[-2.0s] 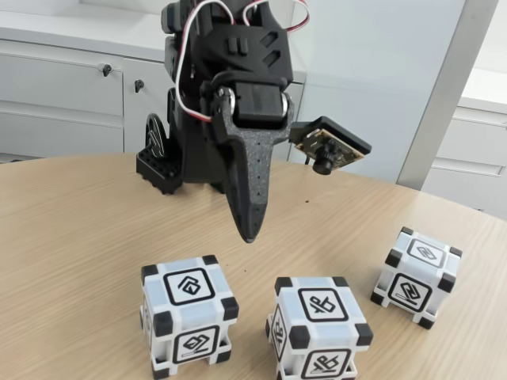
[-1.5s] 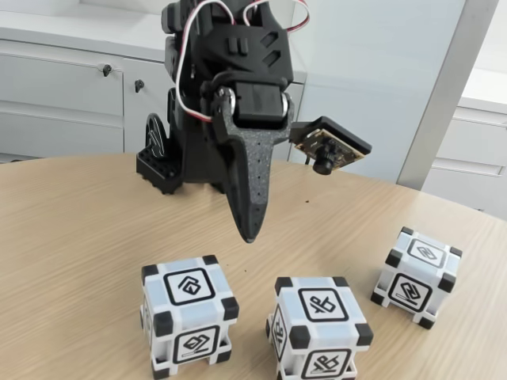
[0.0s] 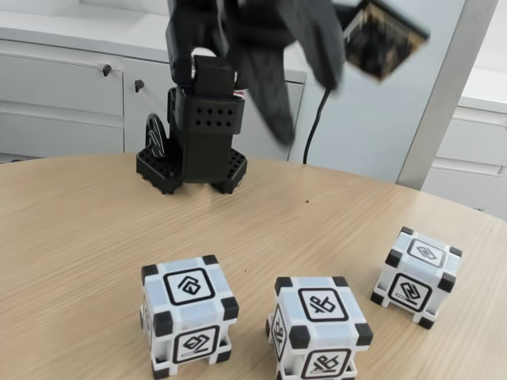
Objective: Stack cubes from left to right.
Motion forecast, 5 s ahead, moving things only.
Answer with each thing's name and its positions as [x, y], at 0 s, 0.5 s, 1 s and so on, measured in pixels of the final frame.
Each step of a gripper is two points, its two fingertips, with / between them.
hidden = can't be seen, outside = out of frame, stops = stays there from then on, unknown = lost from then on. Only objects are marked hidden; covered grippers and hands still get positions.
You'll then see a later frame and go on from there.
white cube with paperclip-like symbol: [417, 277] [417, 277] [417, 277] [417, 277] [417, 277] [417, 277] [417, 277] [414, 275] [401, 261] [389, 229] [378, 198]
black robot gripper: [288, 144]/[333, 89] [327, 163]/[399, 125] [366, 181]/[466, 162] [386, 200]/[502, 197] [377, 220]/[493, 228] [371, 238]/[488, 257] [375, 247]/[487, 275] [369, 258]/[462, 292] [366, 250]/[438, 280] [348, 218]/[424, 242] [330, 185]/[410, 203]

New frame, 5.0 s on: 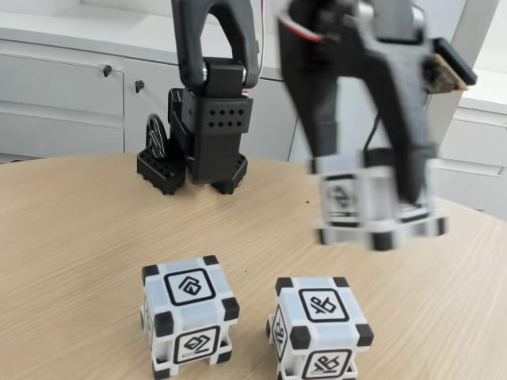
white cube with paperclip-like symbol: [378, 198] [278, 211] [233, 227] [214, 235] [199, 234] [200, 229] [198, 226] [196, 235] [199, 232] [196, 240] [192, 253]
black robot gripper: [330, 185]/[410, 203] [254, 199]/[289, 221] [215, 216]/[234, 240] [200, 226]/[212, 251] [192, 228]/[196, 253] [192, 223]/[198, 248] [191, 221]/[195, 247] [188, 229]/[192, 254] [190, 226]/[197, 251] [190, 223]/[203, 251] [187, 209]/[213, 236]

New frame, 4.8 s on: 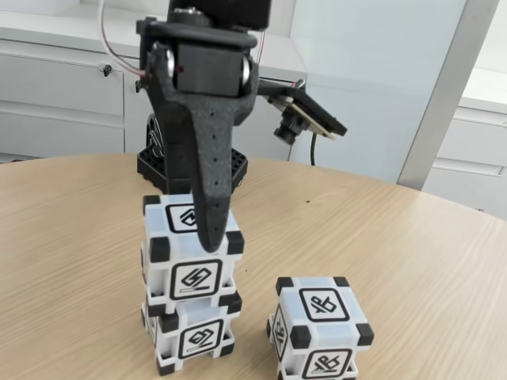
white cube with crossed-loop symbol: [318, 335] [318, 335] [318, 335] [318, 335] [317, 337] [315, 337] [312, 325] [311, 318] [358, 213] [372, 125] [316, 102]
black robot gripper: [189, 221]/[211, 252] [185, 191]/[215, 212] [246, 158]/[303, 172] [299, 211]/[366, 230] [298, 249]/[362, 293] [295, 282]/[354, 345] [291, 296]/[331, 354] [290, 305]/[318, 357] [315, 209]/[372, 219] [317, 127]/[386, 109] [279, 103]/[321, 88]

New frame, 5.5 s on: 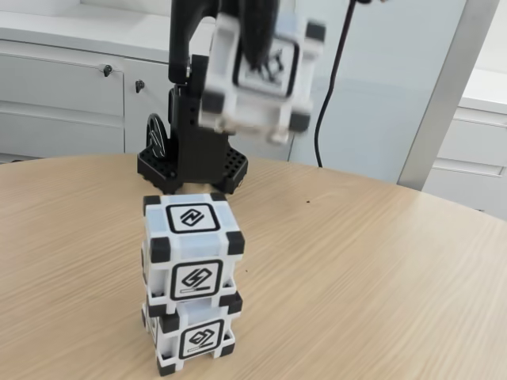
white cube with crossed-loop symbol: [261, 79] [221, 118] [188, 146] [193, 154] [206, 156] [220, 158] [221, 158] [219, 157] [203, 169] [186, 181] [182, 183]
black robot gripper: [241, 79]/[257, 67] [209, 116]/[209, 116] [183, 143]/[176, 155] [185, 150]/[184, 166] [193, 152]/[202, 169] [200, 154]/[220, 171] [203, 154]/[219, 171] [204, 154]/[213, 170] [199, 151]/[206, 170] [195, 149]/[199, 169] [211, 95]/[228, 111]

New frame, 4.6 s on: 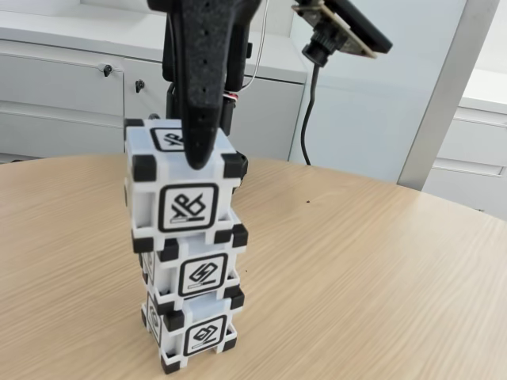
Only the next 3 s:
black robot gripper: [194, 149]/[197, 169] [216, 81]/[236, 96] [237, 14]/[275, 23] [254, 67]/[284, 73] [269, 150]/[285, 155] [281, 217]/[286, 220] [281, 219]/[285, 221]

